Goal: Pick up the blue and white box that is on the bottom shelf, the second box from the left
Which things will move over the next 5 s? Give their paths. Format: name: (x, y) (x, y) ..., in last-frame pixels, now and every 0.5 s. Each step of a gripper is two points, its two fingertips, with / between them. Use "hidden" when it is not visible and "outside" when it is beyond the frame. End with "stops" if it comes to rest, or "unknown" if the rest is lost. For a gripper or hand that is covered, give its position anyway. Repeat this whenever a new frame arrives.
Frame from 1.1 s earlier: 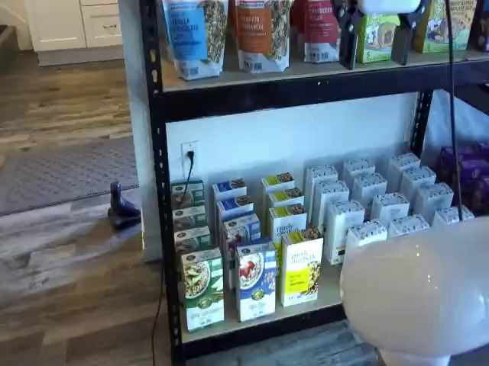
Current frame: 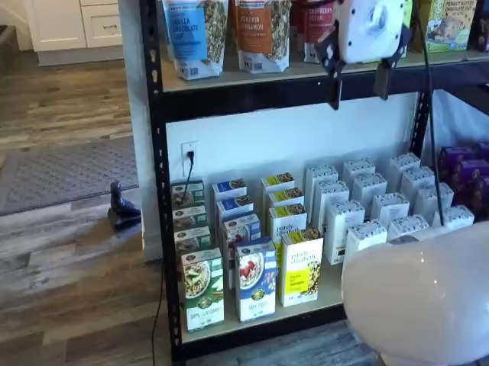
robot gripper: (335, 109)/(384, 99) (320, 139)/(366, 131) (305, 169)/(349, 162) (295, 191)/(336, 184) (287, 208)/(328, 201) (279, 224)/(320, 217) (276, 230)/(315, 224) (275, 240)/(313, 233) (272, 252)/(309, 245) (267, 261)/(304, 253) (264, 266)/(300, 258)

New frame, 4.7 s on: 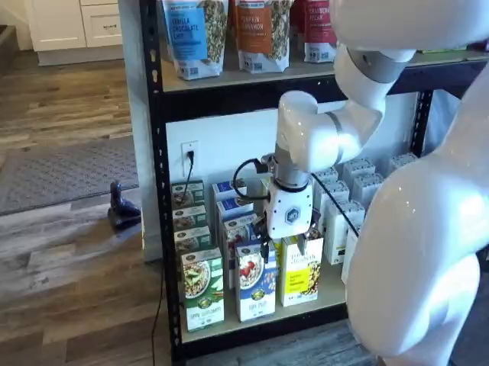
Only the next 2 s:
robot gripper: (266, 263)/(303, 255) (263, 267)/(298, 260) (259, 263)/(293, 256) (257, 261)/(290, 254) (256, 265)/(289, 258)

